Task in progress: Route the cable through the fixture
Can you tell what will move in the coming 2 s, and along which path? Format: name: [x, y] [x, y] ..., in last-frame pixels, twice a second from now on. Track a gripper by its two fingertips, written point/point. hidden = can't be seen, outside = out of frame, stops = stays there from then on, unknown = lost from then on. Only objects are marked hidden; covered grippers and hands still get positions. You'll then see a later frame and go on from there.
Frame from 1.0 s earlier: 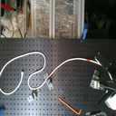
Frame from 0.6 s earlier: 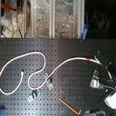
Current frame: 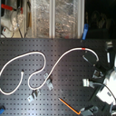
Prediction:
robot's right gripper: [100, 74]/[100, 74] [98, 74]/[99, 73] [94, 77]/[95, 76] [90, 76]/[91, 75] [87, 76]/[88, 74]

